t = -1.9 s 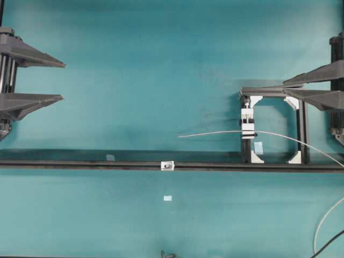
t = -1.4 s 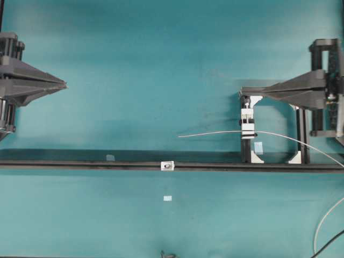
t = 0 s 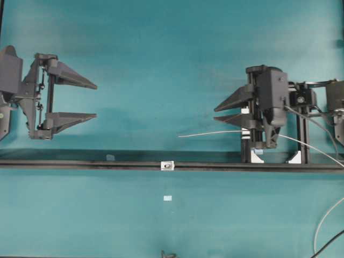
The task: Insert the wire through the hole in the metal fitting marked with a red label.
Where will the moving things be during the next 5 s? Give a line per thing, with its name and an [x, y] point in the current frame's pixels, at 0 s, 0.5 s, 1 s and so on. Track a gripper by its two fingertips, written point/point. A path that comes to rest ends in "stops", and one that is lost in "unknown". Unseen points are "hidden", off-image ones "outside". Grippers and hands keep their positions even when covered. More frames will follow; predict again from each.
robot's left gripper: [97, 91]/[96, 115] [99, 92]/[99, 116] [100, 91]/[99, 115] [100, 91]/[99, 115] [99, 90]/[99, 114] [99, 90]/[98, 114] [99, 90]/[99, 114] [99, 90]/[99, 114] [99, 88]/[99, 112] [98, 80]/[98, 104] [95, 84]/[94, 110]
robot's right gripper: [219, 121]/[220, 106] [214, 127]/[215, 113] [208, 139]/[209, 117] [204, 141]/[207, 116] [203, 142]/[206, 118] [205, 139]/[207, 122] [206, 138]/[208, 123] [209, 131]/[210, 130] [208, 127]/[208, 126] [214, 115]/[214, 114] [219, 114]/[219, 114]

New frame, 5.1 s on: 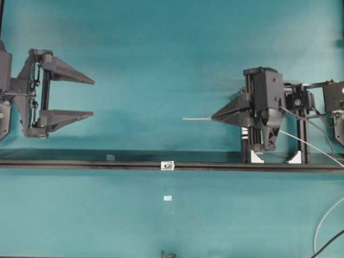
thin white wire: [281, 132] [287, 150] [289, 161] [289, 169] [287, 170] [287, 170] [288, 172] [289, 172] [289, 173] [288, 174] [286, 175]
robot's left gripper: [95, 87]/[94, 113] [103, 113]/[98, 139] [111, 127]/[105, 152] [124, 138]/[118, 163] [130, 149]/[124, 172] [131, 152]/[125, 175] stops
robot's right gripper: [218, 117]/[218, 116] [220, 142]/[220, 141] [219, 154]/[219, 153] [217, 162]/[217, 162] [214, 163]/[214, 163] [213, 161]/[213, 161] [216, 163]/[216, 162] [217, 165]/[217, 164] [217, 164]/[217, 164] [215, 165]/[215, 164] [212, 166]/[212, 166]

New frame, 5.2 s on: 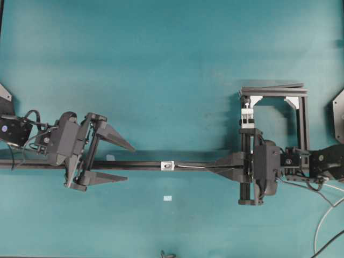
thin white wire: [285, 175] [283, 176] [281, 177] [277, 179] [273, 179] [272, 179] [272, 179] [272, 179] [271, 180] [267, 182] [257, 184]
robot's left gripper: [132, 152]/[126, 175] [132, 152]/[126, 175] [134, 153]/[128, 176] [138, 156]/[132, 178] [144, 155]/[139, 178] [152, 151]/[149, 172] [158, 155]/[155, 172] [155, 163]/[155, 163] [155, 164]/[155, 164] [149, 163]/[149, 163] [125, 158]/[125, 158]
robot's right gripper: [210, 167]/[210, 166] [206, 167]/[206, 166] [202, 165]/[202, 164] [192, 164]/[192, 163] [185, 165]/[185, 164] [183, 165]/[183, 164] [183, 165]/[183, 164] [183, 165]/[183, 164] [183, 166]/[183, 165] [181, 183]/[184, 148] [183, 184]/[186, 149]

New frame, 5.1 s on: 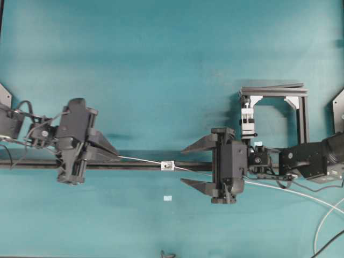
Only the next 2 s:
robot's left gripper: [120, 158]/[120, 158] [111, 156]/[111, 156] [111, 147]/[108, 166] [113, 137]/[107, 174] [115, 128]/[109, 166]
robot's right gripper: [183, 184]/[186, 149] [183, 184]/[186, 149] [183, 184]/[186, 149] [183, 184]/[186, 149] [193, 174]/[195, 139]

